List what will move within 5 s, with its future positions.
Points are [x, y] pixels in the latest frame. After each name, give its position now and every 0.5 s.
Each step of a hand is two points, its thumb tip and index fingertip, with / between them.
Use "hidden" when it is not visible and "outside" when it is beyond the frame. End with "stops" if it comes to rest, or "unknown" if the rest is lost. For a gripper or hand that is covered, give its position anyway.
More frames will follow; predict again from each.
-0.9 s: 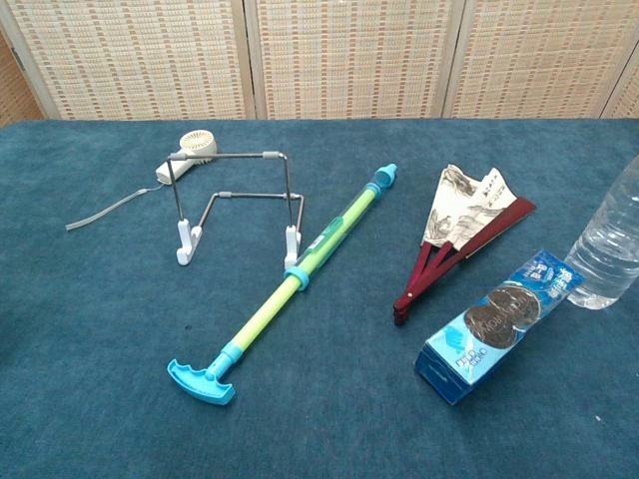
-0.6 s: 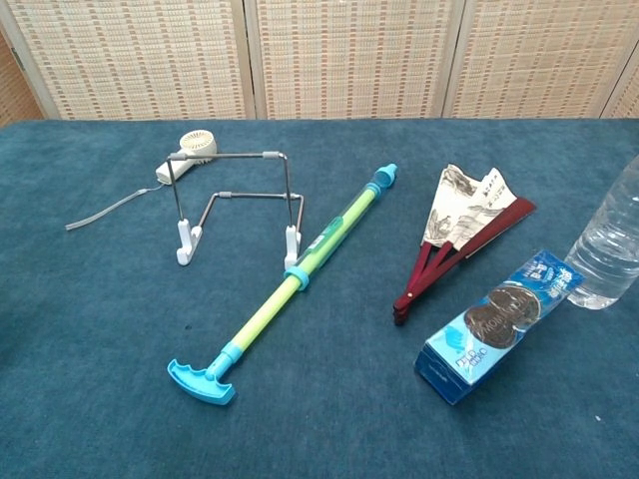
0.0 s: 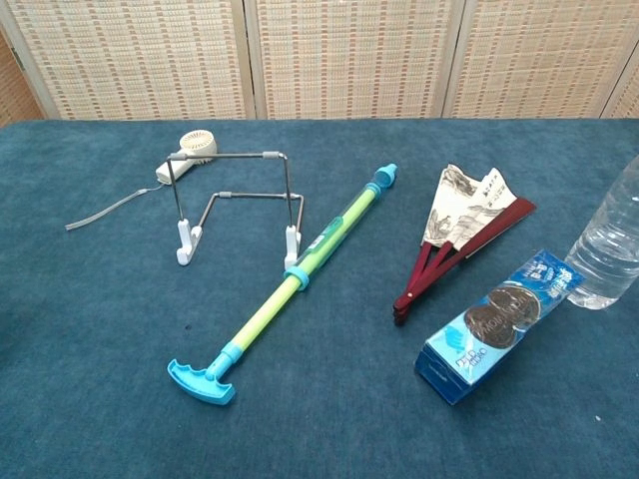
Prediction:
clear plastic water bottle: [622, 232] [622, 232] [615, 217] [613, 208] [616, 171] [625, 147] [600, 148] [622, 146] [623, 139] [603, 148] [611, 157]
blue Oreo cookie box: [498, 326] [498, 326] [496, 326] [486, 331] [454, 347] [447, 350] stops
black five-fingered robot hand: outside outside [616, 242]/[609, 148] [594, 211]/[585, 179] [591, 191]/[577, 150] [599, 175]/[586, 130] [622, 111]/[599, 81] [622, 135]/[610, 94] [603, 155]/[590, 110] [575, 178]/[557, 134] [587, 178]/[570, 136]

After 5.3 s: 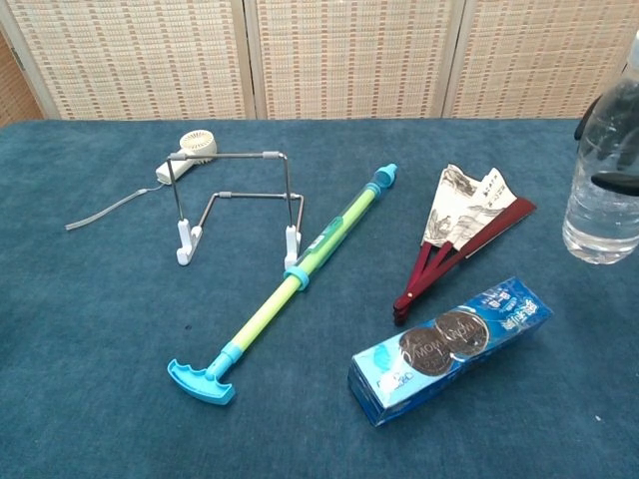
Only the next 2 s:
clear plastic water bottle: [615, 162] [623, 206] [626, 227] [631, 229] [631, 229]
black five-fingered robot hand: [593, 179]/[576, 137] [608, 210]/[596, 174] [622, 216]/[597, 155] [637, 190]/[622, 117] outside

